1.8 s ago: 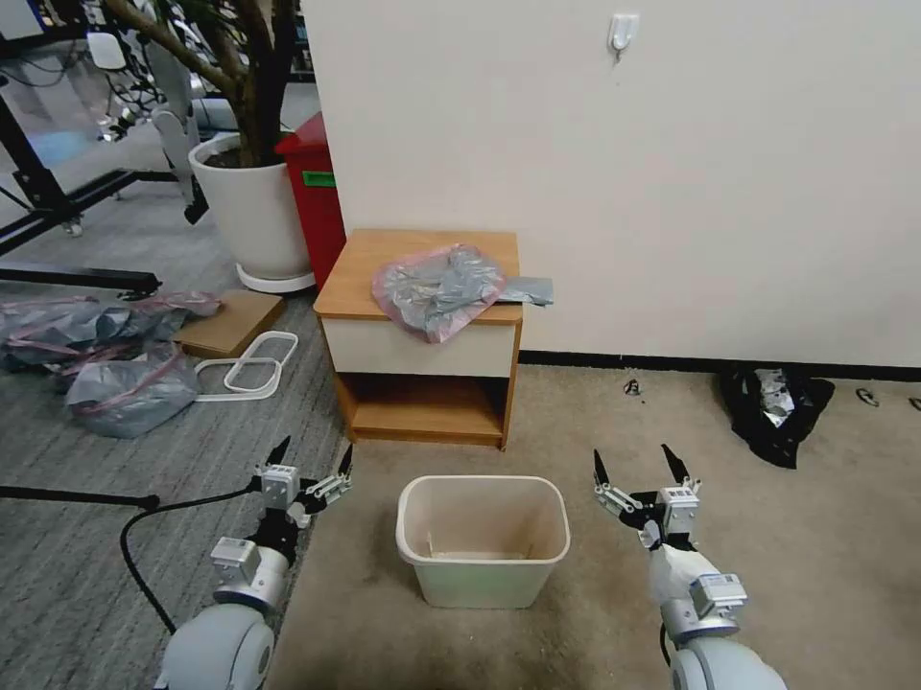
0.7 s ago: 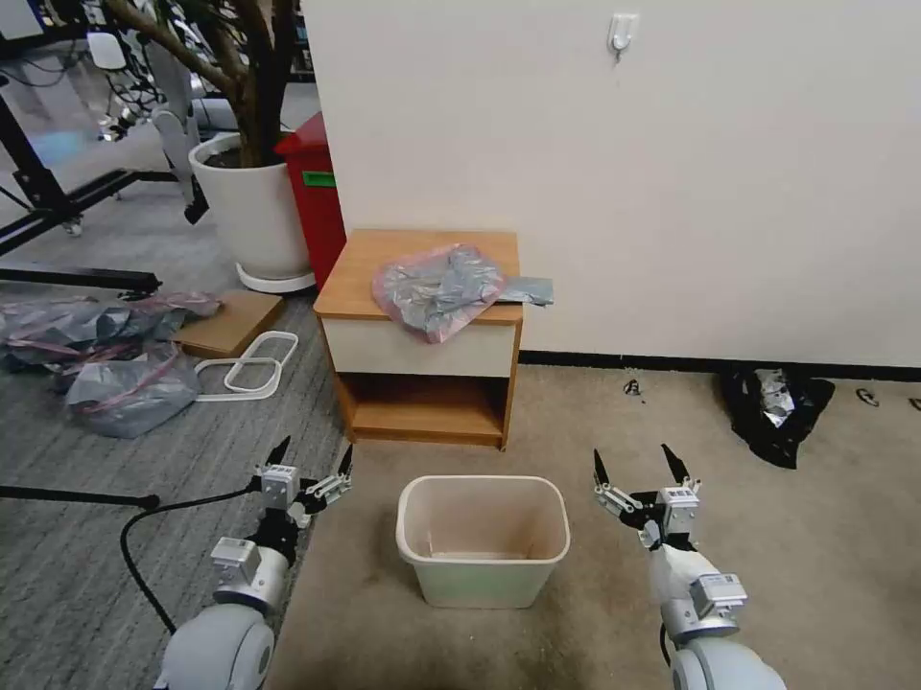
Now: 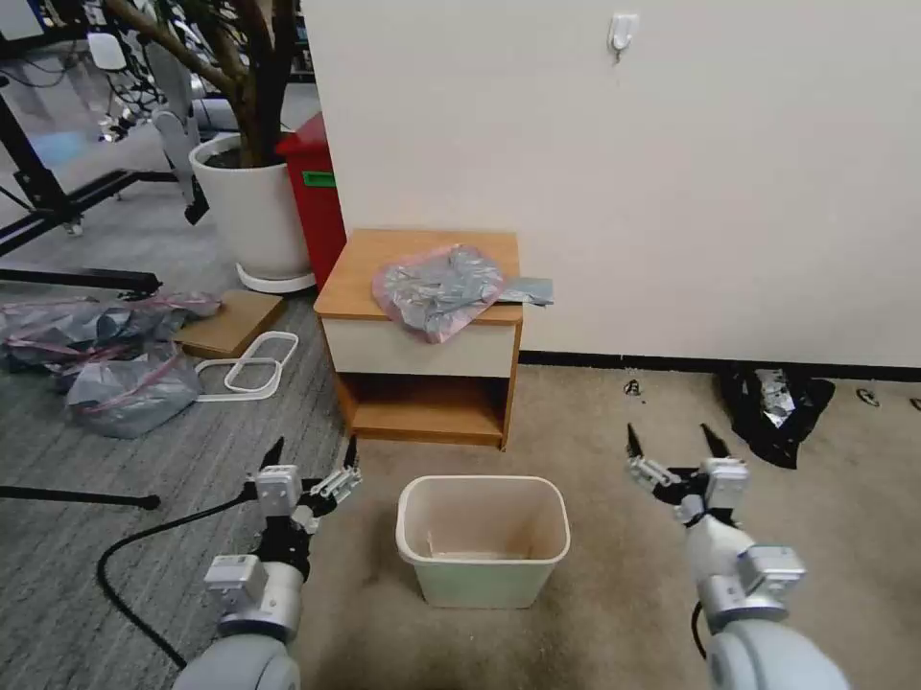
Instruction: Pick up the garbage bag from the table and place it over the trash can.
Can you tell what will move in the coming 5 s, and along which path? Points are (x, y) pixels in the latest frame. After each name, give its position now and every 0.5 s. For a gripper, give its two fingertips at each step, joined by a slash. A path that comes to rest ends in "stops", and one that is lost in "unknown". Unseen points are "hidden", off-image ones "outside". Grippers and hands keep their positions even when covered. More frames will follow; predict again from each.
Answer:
gray garbage bag with pink drawstring: (449, 292) (449, 292) (449, 292) (449, 292) (449, 292) (449, 292) (449, 292) (449, 292) (448, 292) (451, 298) (434, 364)
robot's left gripper: (292, 442)/(359, 442) (258, 444)/(335, 440) (265, 443)/(339, 445) (264, 446)/(338, 446) (264, 449)/(338, 449) (252, 461)/(328, 461) (241, 467)/(318, 465) stops
robot's right gripper: (689, 436)/(618, 437) (758, 407)/(674, 400) (733, 386)/(655, 380) (682, 374)/(618, 365) (590, 362)/(562, 328) (551, 328)/(539, 285) (536, 321)/(524, 278) (534, 307)/(523, 269) (531, 294)/(526, 277) (535, 288)/(535, 288) (542, 324)/(542, 324)

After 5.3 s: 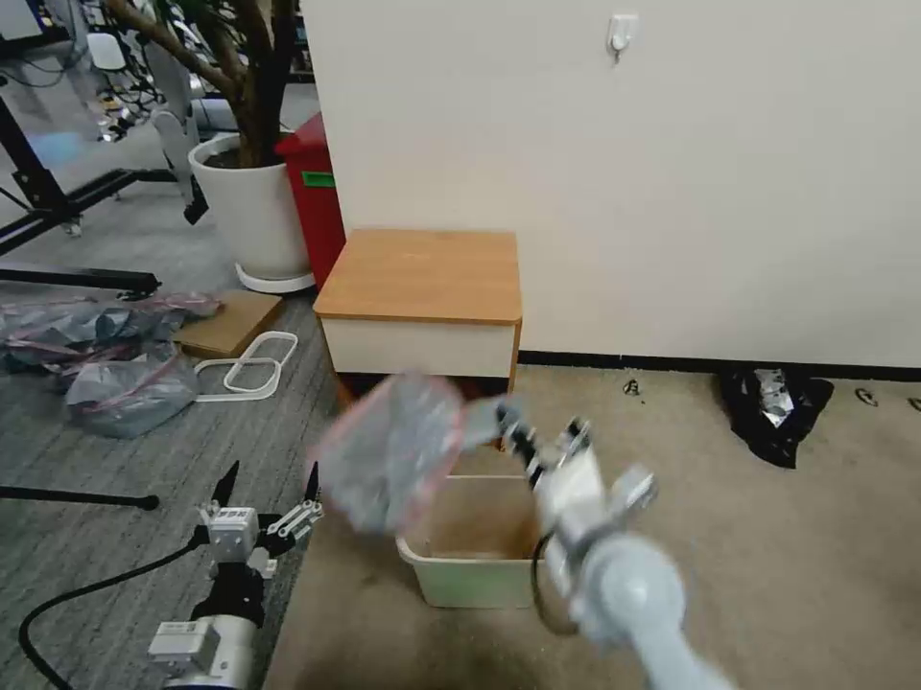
gray garbage bag with pink drawstring: (401, 450) (384, 520) (387, 527) (395, 529) (401, 527) stops
robot's left gripper: (239, 467)/(317, 467) (243, 469)/(320, 470) (243, 466)/(320, 467) (250, 464)/(325, 467) (260, 461)/(335, 464) (312, 452)/(382, 464) (339, 493)/(398, 499) (350, 508)/(402, 511) (363, 509)/(414, 510) (347, 501)/(403, 507) (337, 523)/(394, 525)
robot's right gripper: (500, 411)/(500, 411) (471, 474)/(470, 474) (489, 493)/(488, 493) (507, 505)/(499, 505) (547, 500)/(506, 501) (573, 493)/(514, 493) (577, 490)/(521, 489) (574, 489)/(531, 487) (565, 489)/(539, 489) stops

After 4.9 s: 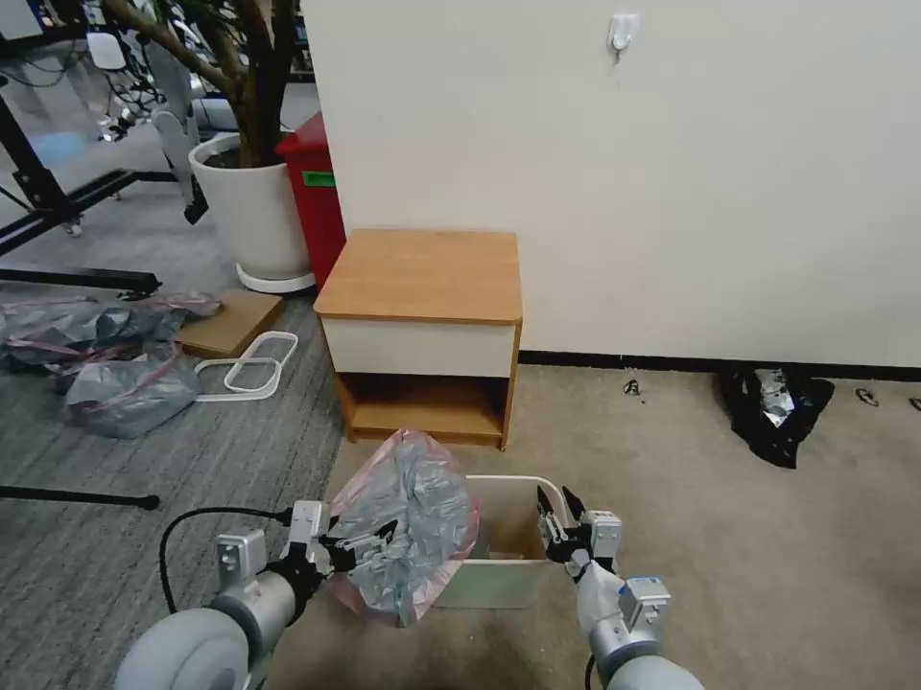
gray garbage bag with pink drawstring: (406, 526) (409, 528) (413, 523) (417, 518) (422, 513) (432, 510) (443, 507) (447, 504) (442, 503) (434, 494) (427, 489)
pale plastic trash can: (482, 539) (482, 539) (482, 539) (482, 539) (482, 539) (482, 540) (482, 540) (480, 541) (476, 542) (469, 529) (463, 523)
robot's left gripper: (338, 521)/(396, 524) (339, 526)/(396, 527) (345, 522)/(401, 524) (354, 520)/(409, 523) (362, 507)/(415, 512) (381, 502)/(420, 505) (393, 514)/(430, 518) (409, 520)/(427, 522) (409, 517)/(410, 517) (403, 492)/(405, 492) (393, 489)/(395, 489)
robot's right gripper: (566, 491)/(541, 491) (568, 494)/(544, 494) (569, 498)/(545, 498) (573, 499)/(549, 498) (575, 501)/(551, 500) (577, 503)/(553, 502) (578, 504)/(554, 503) (578, 506)/(554, 504) (592, 482)/(567, 482) (535, 471)/(513, 474) (499, 503)/(465, 511)

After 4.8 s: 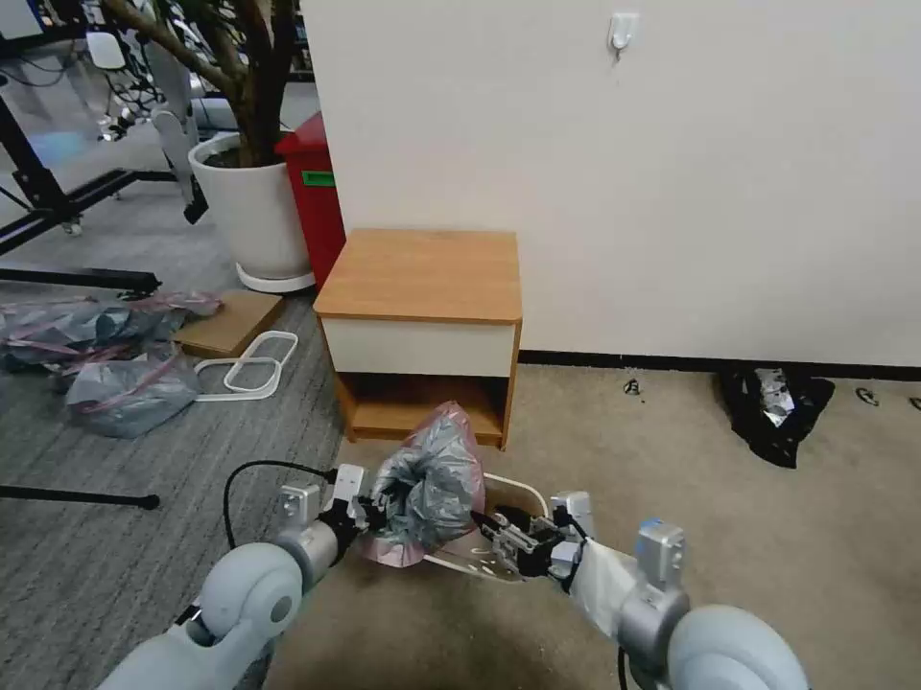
gray garbage bag with pink drawstring: (427, 486) (426, 495) (427, 499) (427, 502) (429, 505) (430, 511) (442, 508) (453, 492) (454, 478) stops
pale plastic trash can: (465, 520) (459, 528) (461, 531) (463, 534) (465, 536) (464, 536) (462, 540) (453, 523) (442, 499) stops
robot's left gripper: (397, 486)/(398, 486) (395, 492)/(396, 492) (396, 496)/(398, 496) (402, 499)/(403, 499) (404, 501)/(405, 501) (402, 501)/(403, 502) (396, 507)/(397, 507) (387, 495)/(388, 495) (378, 463)/(379, 463) stops
robot's right gripper: (501, 508)/(477, 514) (494, 499)/(455, 507) (477, 502)/(443, 506) (453, 503)/(441, 503) (446, 498)/(446, 498) (455, 488)/(455, 488) (483, 459)/(483, 459) (530, 446)/(530, 446) (533, 464)/(533, 464) (527, 471)/(527, 471) (530, 479)/(529, 479)

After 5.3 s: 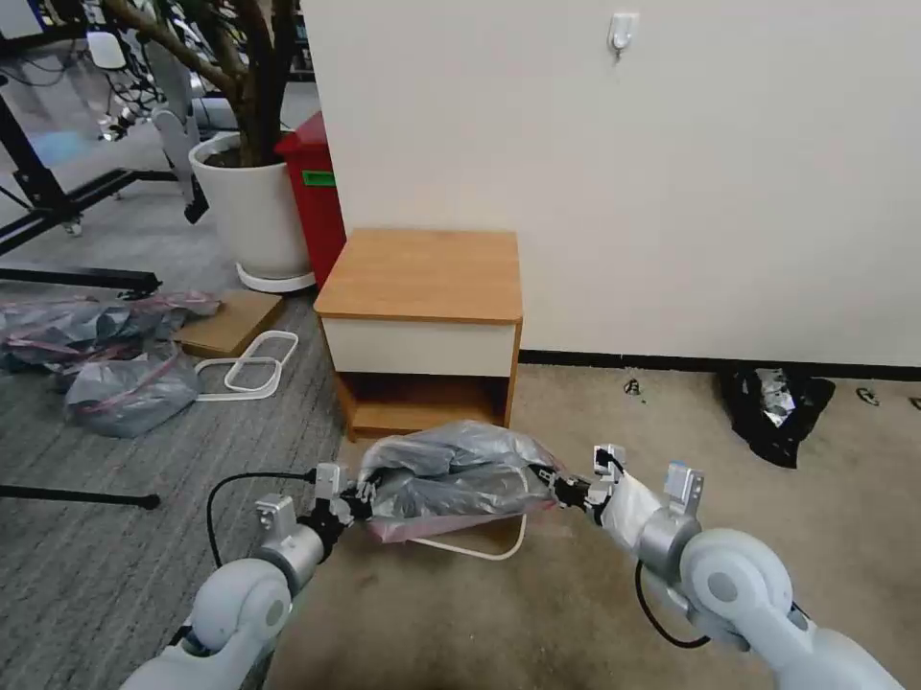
gray garbage bag with pink drawstring: (459, 479) (463, 479) (460, 470) (454, 458) (446, 442) (452, 440) (457, 443) (461, 447) (466, 450) stops
pale plastic trash can: (446, 499) (450, 497) (448, 490) (443, 477) (435, 457) (441, 454) (447, 457) (452, 460) (457, 463) stops
robot's left gripper: (383, 468)/(385, 468) (389, 465)/(390, 465) (388, 457)/(390, 457) (384, 460)/(385, 460) (372, 440)/(374, 440) (380, 441)/(381, 441) (391, 444)/(392, 443) (392, 447)/(393, 446) (393, 450)/(394, 450) stops
robot's right gripper: (532, 466)/(532, 466) (539, 481)/(539, 481) (558, 467)/(538, 464) (579, 458)/(539, 452) (552, 472)/(512, 448) (492, 497)/(458, 461) (500, 478)/(467, 444) (498, 478)/(463, 445) (487, 476)/(452, 445) (482, 469)/(455, 447) (475, 460)/(468, 454)

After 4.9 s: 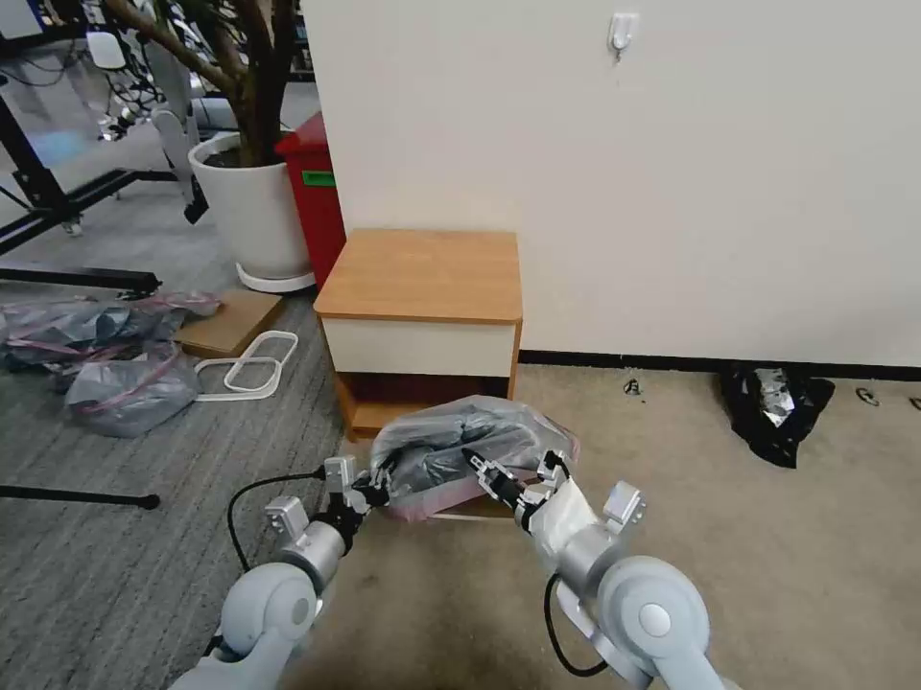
gray garbage bag with pink drawstring: (471, 454) (466, 451) (452, 440) (446, 441) (446, 443) (440, 439) (435, 450) (437, 458) (440, 461) (444, 464) (447, 470)
pale plastic trash can: (460, 467) (456, 461) (446, 444) (439, 446) (439, 447) (435, 443) (429, 452) (431, 461) (433, 463) (437, 467) (441, 475)
robot's left gripper: (397, 453)/(398, 453) (394, 448)/(395, 448) (381, 437)/(382, 436) (374, 435)/(375, 434) (374, 435)/(375, 435) (369, 430)/(370, 430) (363, 439)/(364, 438) (365, 444)/(366, 444) (366, 443)/(367, 443) (371, 448)/(372, 447) (381, 452)/(382, 451)
robot's right gripper: (476, 461)/(466, 452) (478, 462)/(478, 462) (483, 475)/(483, 475) (488, 487)/(488, 487) (509, 494)/(492, 488) (530, 496)/(489, 486) (555, 459)/(511, 451) (536, 454)/(502, 445) (529, 447)/(518, 444) (530, 449)/(530, 449) (527, 463)/(527, 463)

